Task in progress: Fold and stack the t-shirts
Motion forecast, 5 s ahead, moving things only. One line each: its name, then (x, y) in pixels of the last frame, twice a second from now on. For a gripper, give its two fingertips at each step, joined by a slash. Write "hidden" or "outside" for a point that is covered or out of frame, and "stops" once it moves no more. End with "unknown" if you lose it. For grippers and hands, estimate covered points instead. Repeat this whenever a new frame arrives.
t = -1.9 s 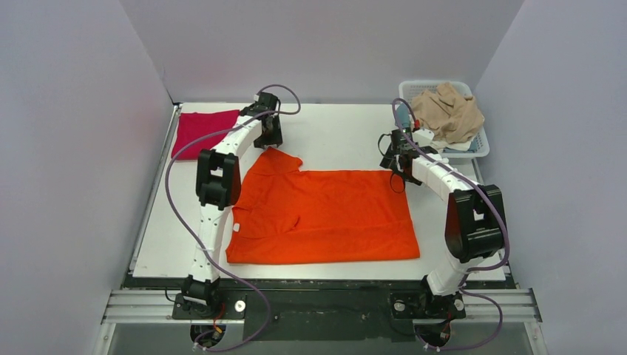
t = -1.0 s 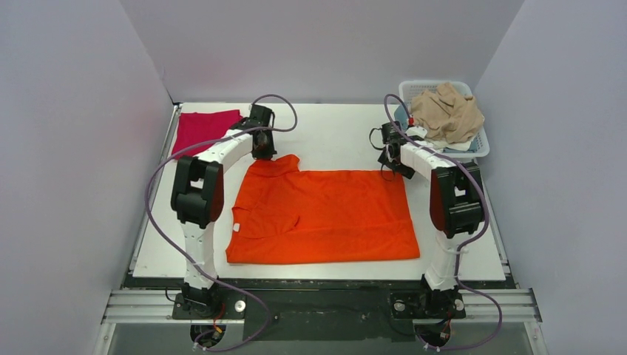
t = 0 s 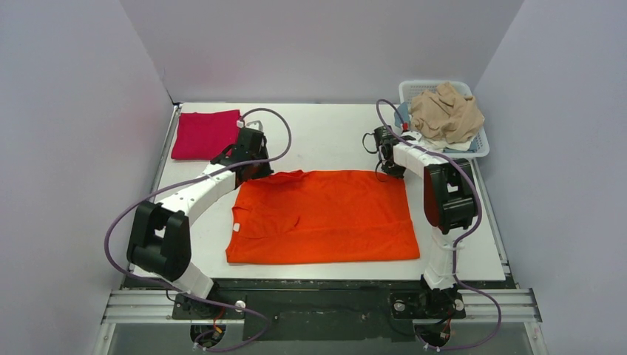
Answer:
orange t-shirt: (321, 218) (323, 223) (323, 229) (322, 231) (322, 231) (322, 217) (324, 190) stops
left gripper: (271, 175)/(266, 177) (262, 198)/(257, 201) (254, 221)/(249, 224) (255, 232)/(249, 242) (264, 198)/(277, 227) (284, 192)/(259, 211) (316, 128)/(292, 138) (326, 121)/(306, 134) (304, 140)/(309, 169) (291, 232)/(291, 253) (292, 255)/(290, 260)
right gripper: (391, 174)/(400, 177) (395, 187)/(402, 189) (400, 203)/(407, 204) (392, 206)/(410, 216) (375, 200)/(404, 215) (366, 208)/(394, 219) (328, 238)/(348, 239) (310, 238)/(331, 236) (342, 246)/(361, 250) (353, 260)/(363, 263) (352, 260)/(358, 264)

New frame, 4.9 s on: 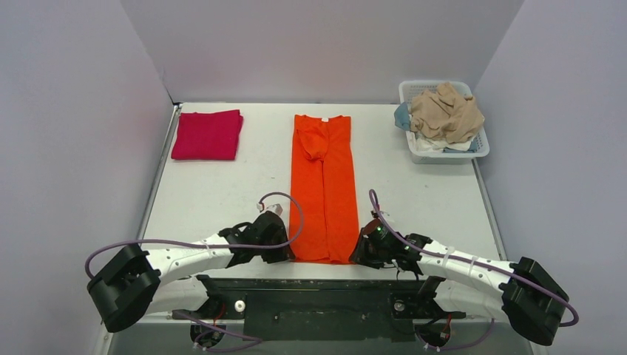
orange t-shirt: (323, 190) (324, 198) (322, 185) (322, 174) (321, 171) (321, 169) (321, 169) (321, 175) (318, 193) (315, 216) (311, 218)
left gripper: (292, 254)/(290, 259) (292, 261)/(289, 266) (296, 226)/(292, 231) (294, 180)/(290, 184) (293, 172)/(289, 176) (288, 150)/(294, 169) (281, 159)/(292, 186) (278, 191)/(287, 213) (279, 220)/(281, 231) (278, 242)/(275, 246) (275, 217)/(272, 221)
right gripper: (352, 259)/(358, 263) (354, 265)/(359, 269) (353, 231)/(358, 235) (353, 181)/(358, 185) (348, 172)/(353, 176) (346, 171)/(362, 177) (348, 189)/(367, 197) (351, 215)/(363, 221) (353, 232)/(361, 235) (354, 251)/(359, 253) (353, 234)/(357, 236)

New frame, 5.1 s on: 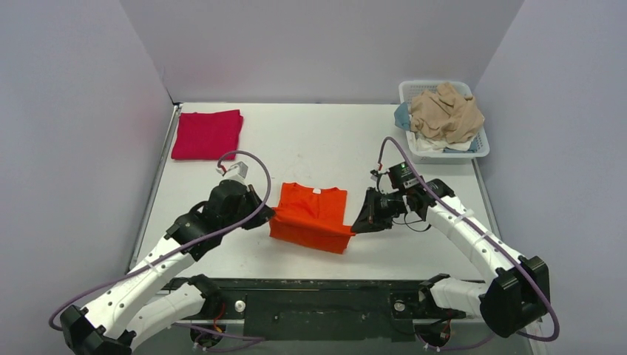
orange t-shirt: (311, 218) (309, 211) (309, 205) (310, 200) (310, 199) (310, 199) (310, 199) (310, 199) (307, 197) (278, 170) (248, 144)
left gripper: (274, 211)/(271, 215) (274, 187)/(271, 191) (279, 174)/(276, 178) (279, 158)/(283, 168) (276, 144)/(293, 171) (284, 174)/(297, 201) (276, 154)/(292, 181) (278, 155)/(288, 179) (287, 167)/(289, 187) (268, 140)/(267, 153) (249, 113)/(246, 120)
right gripper: (353, 229)/(357, 231) (350, 204)/(355, 207) (349, 191)/(354, 193) (347, 179)/(357, 184) (338, 170)/(359, 182) (320, 170)/(341, 181) (332, 159)/(353, 169) (360, 183)/(381, 194) (389, 202)/(409, 215) (393, 204)/(411, 217) (396, 207)/(414, 219)

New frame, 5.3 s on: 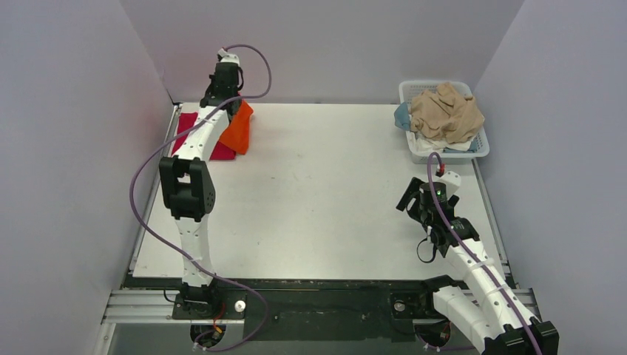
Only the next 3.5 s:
orange t-shirt: (230, 127) (228, 118) (226, 115) (218, 125) (212, 130) (209, 132) stops
left gripper: (238, 96)/(232, 99) (231, 81)/(226, 86) (226, 74)/(222, 80) (215, 88)/(210, 93) (208, 97)/(202, 101) (203, 102)/(179, 107) (223, 132)/(214, 147) (248, 180)/(266, 207)

